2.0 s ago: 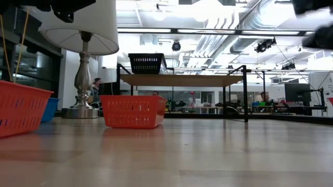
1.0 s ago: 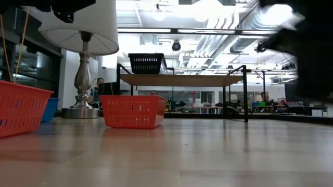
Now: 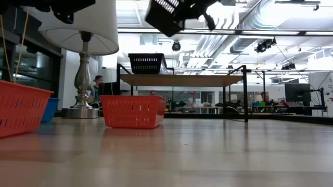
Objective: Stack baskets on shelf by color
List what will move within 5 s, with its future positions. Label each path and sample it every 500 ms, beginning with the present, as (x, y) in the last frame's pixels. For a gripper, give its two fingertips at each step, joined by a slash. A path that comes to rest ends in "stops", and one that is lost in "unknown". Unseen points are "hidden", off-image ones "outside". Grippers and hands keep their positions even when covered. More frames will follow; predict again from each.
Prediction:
black plastic basket: (166, 11) (159, 21) (151, 30) (149, 34) (150, 36) (150, 38) (149, 40) (149, 40) (149, 41) (149, 42) (148, 49)
robot's right gripper: (173, 19)/(173, 19) (159, 38)/(159, 38) (158, 40)/(158, 40) (159, 41)/(159, 41) (158, 40)/(159, 41) stops

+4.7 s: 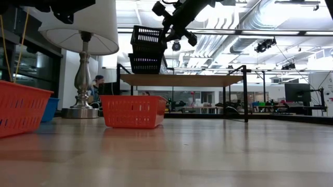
black plastic basket: (149, 42) (146, 55) (147, 61) stops
robot's right gripper: (159, 40)/(161, 42) (157, 39)/(162, 43) (156, 37)/(164, 44) (156, 37)/(164, 44) (159, 33)/(168, 39) (172, 34)/(181, 38) (208, 42)/(216, 42) (226, 28)/(232, 34) (230, 26)/(234, 33) (232, 22)/(234, 30) (235, 18)/(236, 27)

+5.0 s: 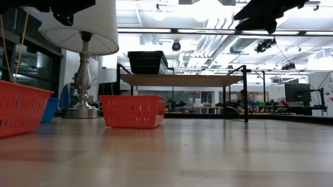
black plastic basket: (147, 62) (147, 62) (147, 62) (147, 62) (147, 62) (147, 62) (147, 62) (147, 62) (143, 62) (137, 63) (135, 63)
black plastic basket: (147, 64) (147, 64) (147, 64) (147, 64) (147, 64) (147, 64) (147, 64) (147, 64) (143, 64) (137, 64) (135, 64)
robot's left gripper: outside outside (97, 1)/outside (127, 20)/(129, 15) (171, 26)/(176, 24) (188, 49)/(192, 49) (187, 58)/(191, 57) (184, 61)/(187, 61) (178, 66)/(181, 66) (170, 69)/(173, 70) (167, 61)/(170, 62)
robot's right gripper: (234, 18)/(235, 27) (236, 21)/(237, 29) (230, 28)/(232, 35) (227, 29)/(231, 36) stops

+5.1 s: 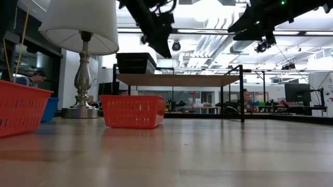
robot's left gripper: (167, 57)/(170, 57) (176, 22)/(179, 17) (162, 1)/outside outside outside outside (107, 1)/outside (107, 3)/outside stops
robot's right gripper: (228, 31)/(232, 37) (228, 30)/(232, 37) (227, 30)/(232, 37) (220, 28)/(225, 35) (190, 32)/(195, 38) (164, 57)/(164, 57) (154, 67)/(154, 67) (174, 57)/(174, 57) (203, 47)/(203, 47) (194, 25)/(194, 26) (157, 33)/(160, 38)

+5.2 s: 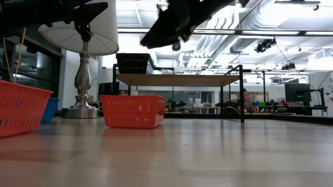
red plastic basket: (133, 111) (133, 111) (133, 111) (136, 110) (142, 109) (150, 110) (154, 111) (173, 77) (189, 22) (186, 14) (178, 19)
robot's right gripper: (144, 46)/(148, 48) (146, 72)/(148, 72) (147, 94)/(152, 92) (158, 104)/(162, 102) (164, 109)/(167, 107) (168, 112)/(172, 110) (170, 110)/(171, 110) (177, 77)/(177, 77) (189, 24)/(189, 24) (193, 15)/(193, 15) (182, 7)/(182, 7)

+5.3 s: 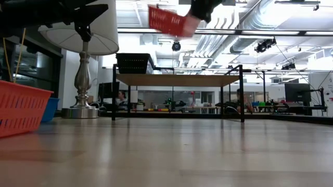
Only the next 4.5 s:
red plastic basket: (174, 22) (172, 42) (170, 62) (170, 66) (171, 66) (171, 66) (169, 66) (168, 66) stops
robot's right gripper: (180, 24)/(180, 24) (176, 51)/(176, 51) (175, 65)/(175, 65) (170, 61)/(172, 61) (188, 52)/(190, 52) (194, 71)/(194, 71) (182, 65)/(182, 65) (188, 68)/(188, 68) (185, 67)/(185, 67) (198, 64)/(198, 64)

